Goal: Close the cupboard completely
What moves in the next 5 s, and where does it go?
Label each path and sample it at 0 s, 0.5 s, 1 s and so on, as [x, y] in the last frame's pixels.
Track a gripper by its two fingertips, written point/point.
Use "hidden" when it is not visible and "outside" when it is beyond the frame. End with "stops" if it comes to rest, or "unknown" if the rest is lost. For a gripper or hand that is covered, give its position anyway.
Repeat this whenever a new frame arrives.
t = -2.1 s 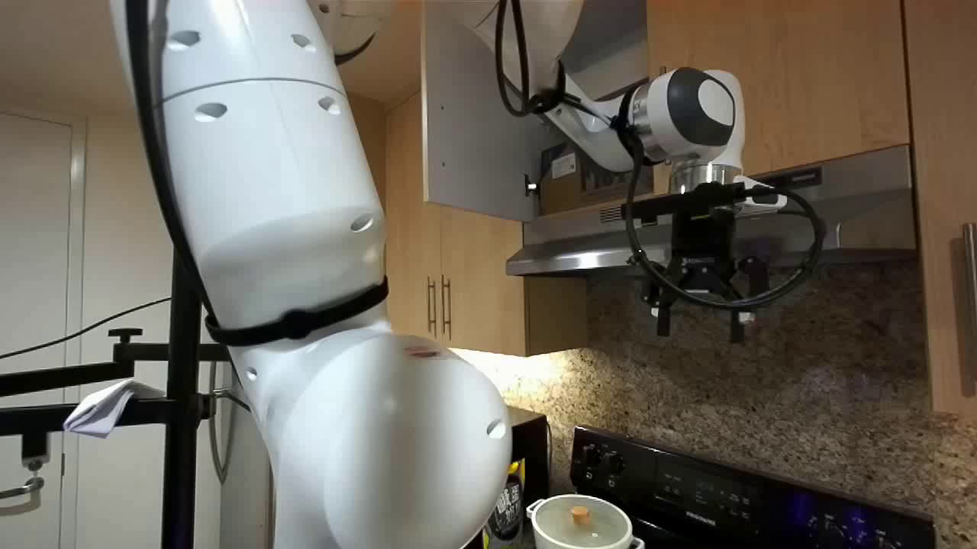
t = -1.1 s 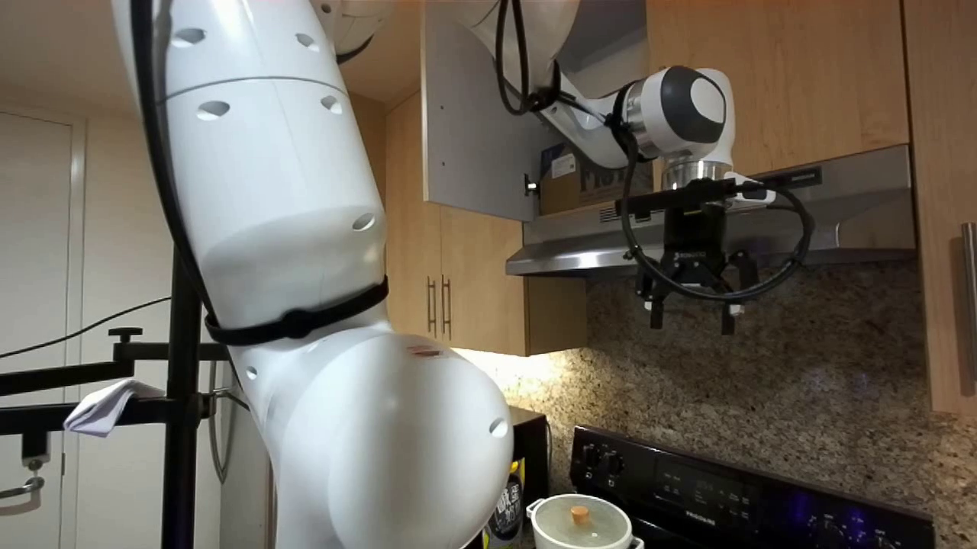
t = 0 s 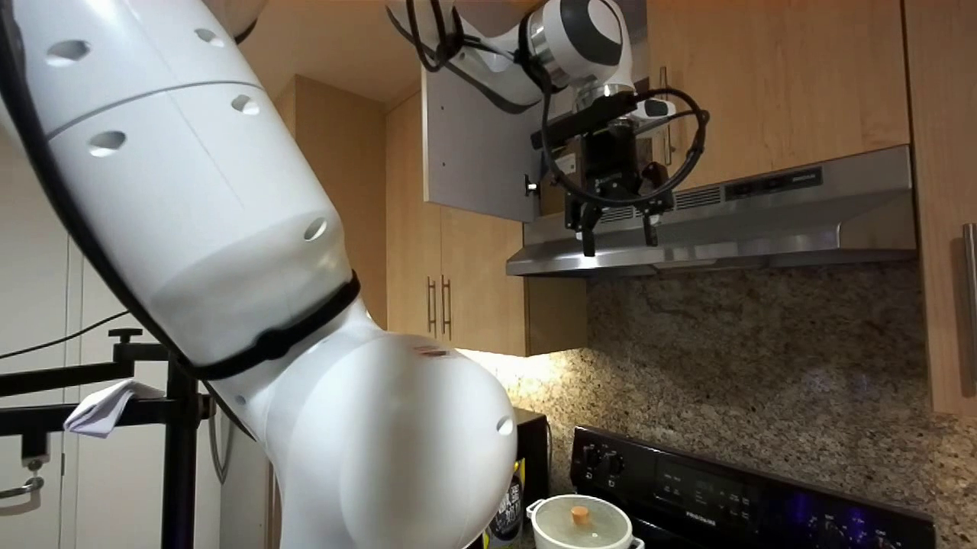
gripper: [651, 246]/[594, 257] [599, 222]/[557, 239] [560, 192]/[526, 212] [534, 153]/[502, 180] [520, 126]/[489, 155] [504, 113]/[473, 139] [477, 107]/[447, 133] [457, 91]/[427, 118] [453, 103]/[423, 131] [445, 104]/[415, 133] [432, 105]/[401, 132]

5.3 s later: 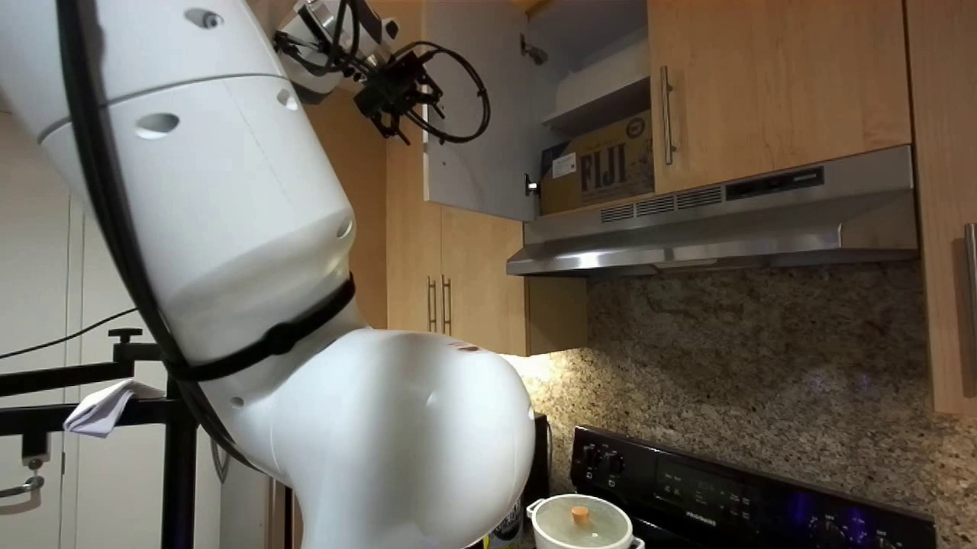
wooden cupboard door: [478, 96] [479, 96] [483, 95] [492, 92] [508, 89] [530, 87] [544, 88] [558, 89] [569, 90] [574, 91] [579, 92]
gripper: [441, 117]/[410, 141] [456, 108]/[427, 132] [471, 99]/[445, 125] [485, 82]/[463, 111] [511, 66]/[492, 97] [565, 47]/[544, 80] [618, 24]/[591, 58] [632, 42]/[599, 74] [630, 49]/[593, 79] [627, 48]/[589, 79] [626, 50]/[585, 84]

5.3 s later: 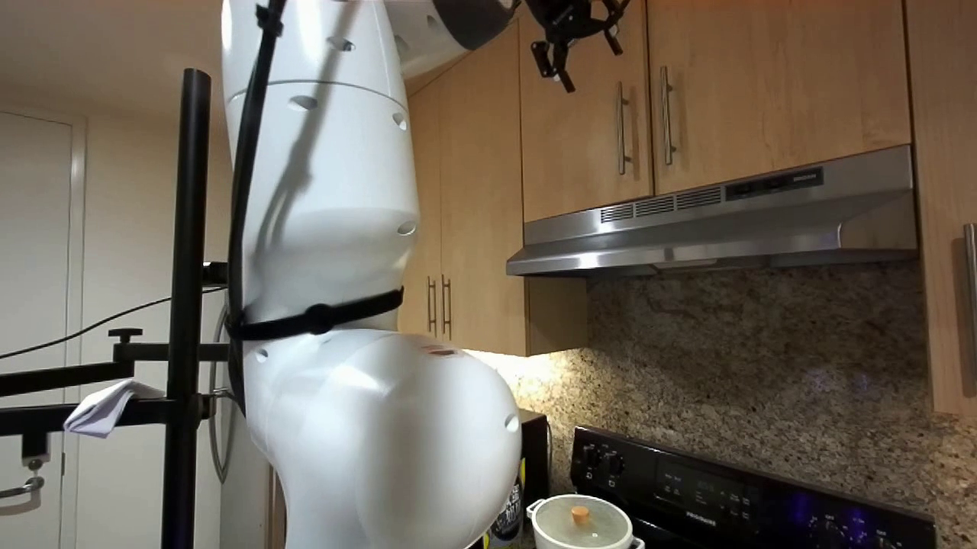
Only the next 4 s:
gripper: [618, 54]/[575, 90] [610, 58]/[566, 92] [594, 68]/[548, 100] [610, 176]/[565, 189] [625, 260]/[582, 264] [609, 236]/[569, 244] [616, 268]/[567, 282] [672, 334]/[611, 349] [697, 378]/[633, 388]

